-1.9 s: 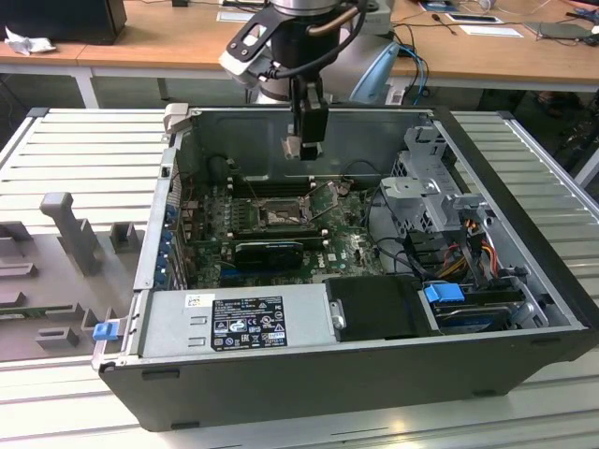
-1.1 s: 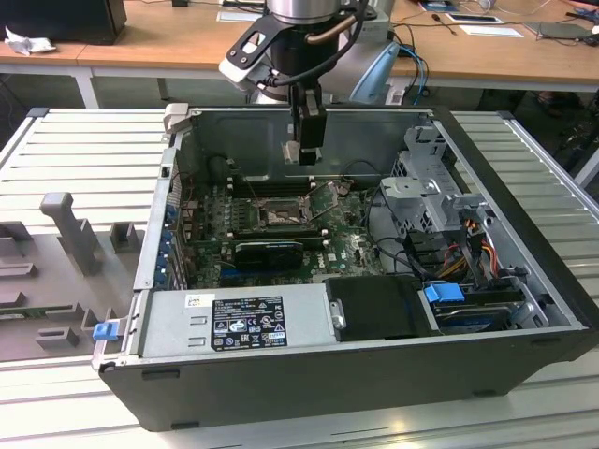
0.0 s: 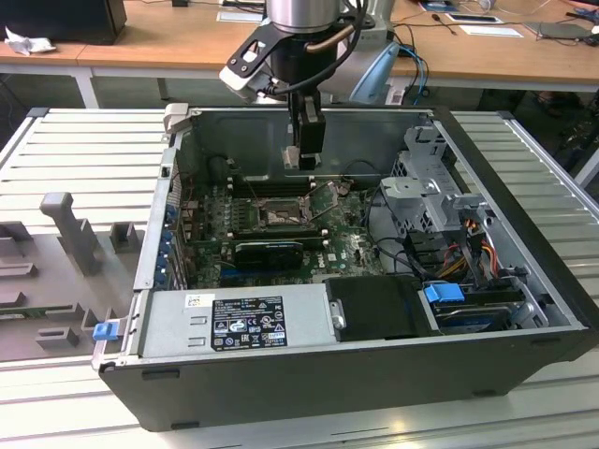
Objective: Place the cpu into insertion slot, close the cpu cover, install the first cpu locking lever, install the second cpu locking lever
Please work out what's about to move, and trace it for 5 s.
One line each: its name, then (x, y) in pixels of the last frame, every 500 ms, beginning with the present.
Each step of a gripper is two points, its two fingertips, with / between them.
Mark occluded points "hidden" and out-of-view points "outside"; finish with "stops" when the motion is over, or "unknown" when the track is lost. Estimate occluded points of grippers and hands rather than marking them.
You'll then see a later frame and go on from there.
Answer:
silver CPU chip: (301, 156) (301, 158) (301, 160) (300, 163) (300, 165) (300, 168) (299, 172) (298, 176) (298, 179) (297, 183) (297, 186)
gripper: (306, 170)/(302, 150) (306, 171)/(302, 152) (306, 174)/(301, 154) (306, 176)/(301, 156) (305, 178)/(301, 158) (305, 180)/(301, 160) (304, 185)/(300, 166) (304, 188)/(300, 168) (304, 191)/(299, 172) (303, 197)/(298, 177) (302, 199)/(298, 179)

